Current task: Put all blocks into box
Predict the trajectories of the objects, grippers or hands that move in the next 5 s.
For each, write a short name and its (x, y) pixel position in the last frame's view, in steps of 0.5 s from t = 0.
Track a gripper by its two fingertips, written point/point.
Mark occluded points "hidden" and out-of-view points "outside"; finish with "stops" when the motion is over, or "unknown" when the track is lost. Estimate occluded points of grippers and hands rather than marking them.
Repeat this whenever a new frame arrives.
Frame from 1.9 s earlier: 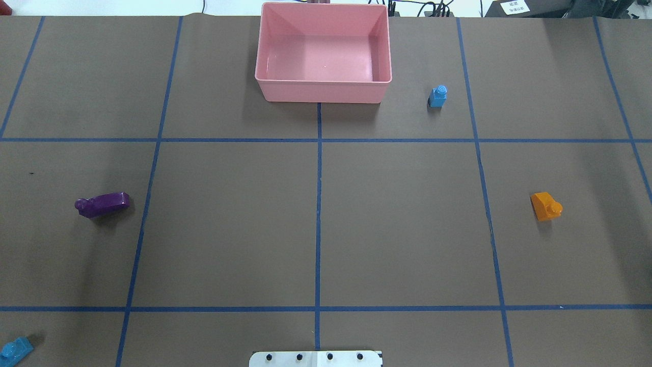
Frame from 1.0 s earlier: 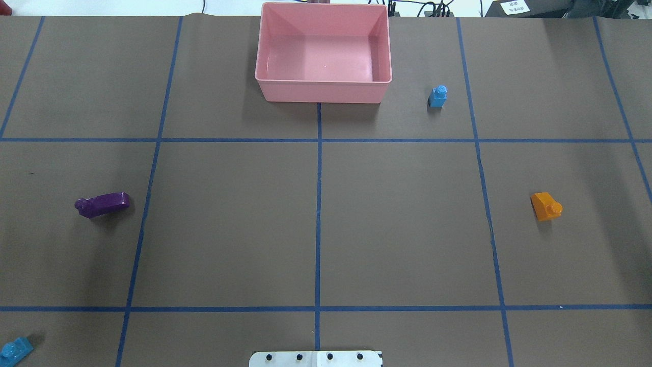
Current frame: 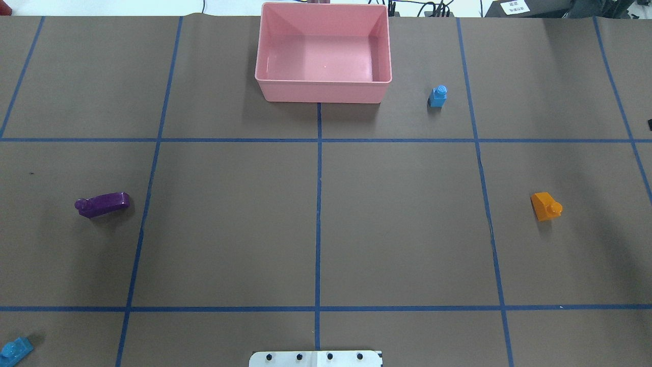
orange block: (546, 206) (546, 206) (546, 206) (548, 203) (562, 179) (571, 142) (566, 111) (562, 83) (555, 58) (521, 36) (460, 24)
robot's left gripper: outside outside outside outside outside/(21, 128) (51, 133)/(74, 157) (87, 163)/(102, 194) (88, 179)/(101, 210) (85, 186)/(98, 216) (90, 193)/(100, 215) (99, 205)/(105, 215)
robot's right gripper: (601, 137)/(640, 136) (548, 177)/(585, 173) (537, 202)/(573, 197) (540, 207)/(567, 204) (554, 186)/(568, 185) (561, 148)/(576, 147) (553, 115)/(568, 115) (550, 83)/(566, 84) (544, 62)/(560, 64) (525, 35)/(541, 38) (472, 17)/(489, 19)

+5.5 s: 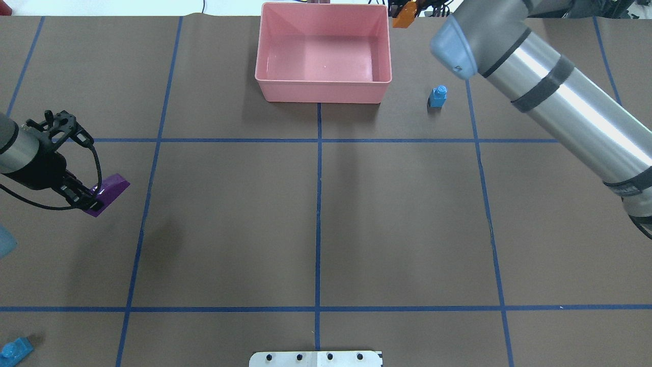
orange block: (405, 13) (384, 29) (362, 49) (342, 67) stops
purple block: (104, 195) (104, 173) (142, 112) (190, 50) (255, 39) (295, 30) (304, 29) (302, 43) (301, 57) stops
small blue block: (438, 97) (438, 97) hidden hidden (438, 97) (438, 97) (438, 97) (438, 97) (438, 97) (437, 96) (441, 69)
robot's left gripper: (93, 196)/(101, 205) (98, 164)/(106, 172) (129, 107)/(141, 113) (184, 59)/(199, 58) (256, 41)/(270, 36) (297, 28)/(310, 24) (300, 32)/(313, 28) (292, 35)/(305, 31) (283, 35)/(316, 26) (292, 28)/(327, 18) (296, 35)/(335, 25)
robot's right gripper: (397, 15)/(413, 15) (372, 36)/(385, 35) (358, 43)/(374, 41) (350, 26)/(388, 24) (401, 48)/(438, 41) (431, 66)/(464, 57) (442, 77)/(474, 69) (433, 85)/(464, 77) (426, 93)/(456, 85) (429, 88)/(444, 85) (440, 63)/(452, 61)

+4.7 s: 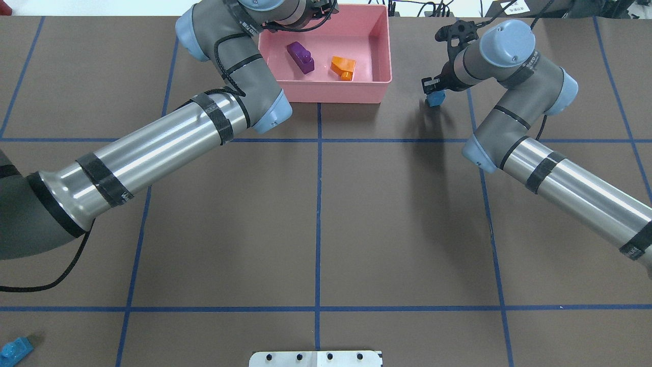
small blue block: (436, 95) (438, 52) (395, 36) (367, 34) (363, 47) (363, 62) (363, 76) stops
robot's left gripper: (300, 26)/(338, 15) (269, 50)/(309, 44) (186, 86)/(228, 96) (100, 143)/(137, 165) (17, 198)/(47, 227) outside outside outside outside outside outside
robot's right gripper: (434, 81)/(445, 78) (432, 42)/(445, 41) (387, 26)/(401, 26) (360, 26)/(373, 26) (345, 27)/(367, 28) (331, 27)/(369, 29) (334, 41)/(373, 42) (356, 55)/(395, 56) (409, 81)/(450, 81) (480, 100)/(523, 98) (537, 103)/(580, 99)

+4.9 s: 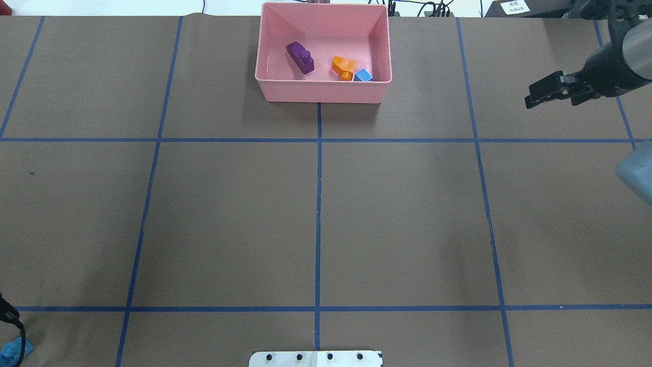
long blue block: (9, 357) (9, 357) (7, 358) (5, 360) (4, 361) (56, 335) (132, 255) (160, 223) (180, 204) (186, 200) (188, 199)
robot's left gripper: outside outside outside outside outside (45, 337)/(56, 343) (126, 252)/(138, 256) (159, 211)/(171, 213) (175, 201)/(188, 202) (182, 197)/(194, 198) (183, 196)/(195, 197)
robot's right gripper: (525, 103)/(568, 99) (563, 103)/(606, 99) (567, 104)/(610, 99) (574, 104)/(617, 99) (611, 115)/outside outside outside outside outside outside outside

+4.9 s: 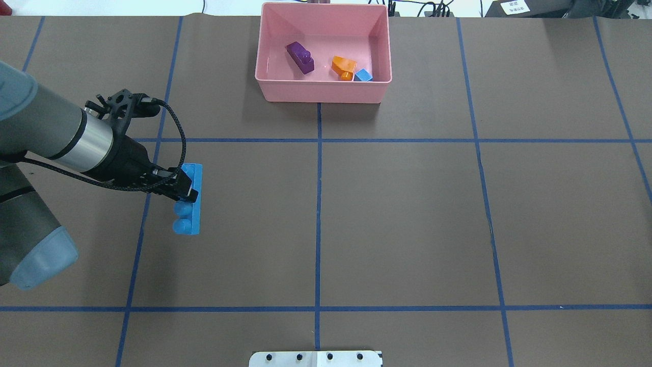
long blue block: (187, 199) (188, 198) (191, 197) (217, 181) (266, 154) (305, 124) (331, 90) (326, 63) (320, 46) (320, 59) (322, 73)
robot's left gripper: (182, 196)/(195, 197) (183, 196)/(196, 197) (184, 196)/(197, 197) (209, 179)/(222, 180) (266, 149)/(280, 147) (302, 121)/(316, 118) (321, 84)/(334, 78) (322, 53)/(331, 41) (312, 48)/(318, 36) (299, 56)/(316, 29) (270, 34)/(291, 2)

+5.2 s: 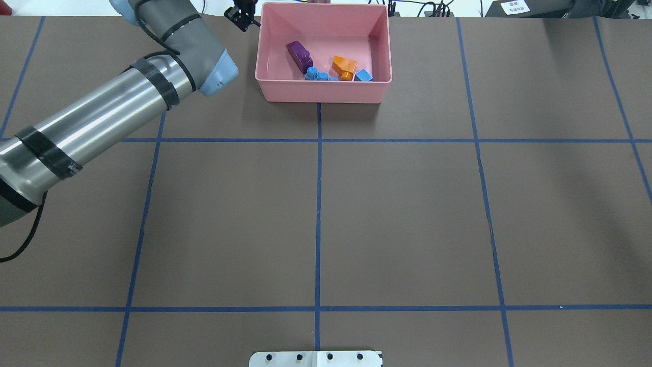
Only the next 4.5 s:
green block: hidden (636, 36) (535, 24) (383, 20) (357, 31) (339, 66) (327, 68) stops
robot's left gripper: (257, 22)/outside outside outside (90, 4)/(132, 5) (67, 23)/(108, 29) (49, 40)/(90, 50) (26, 52)/(66, 68) outside/(12, 70) outside outside
robot's right gripper: outside (637, 22)/outside (474, 10)/(491, 10) (376, 13)/(391, 14) (348, 28)/(362, 30) (335, 23)/(364, 30) (353, 14)/(393, 19) (462, 25)/(507, 21) (634, 54)/outside outside

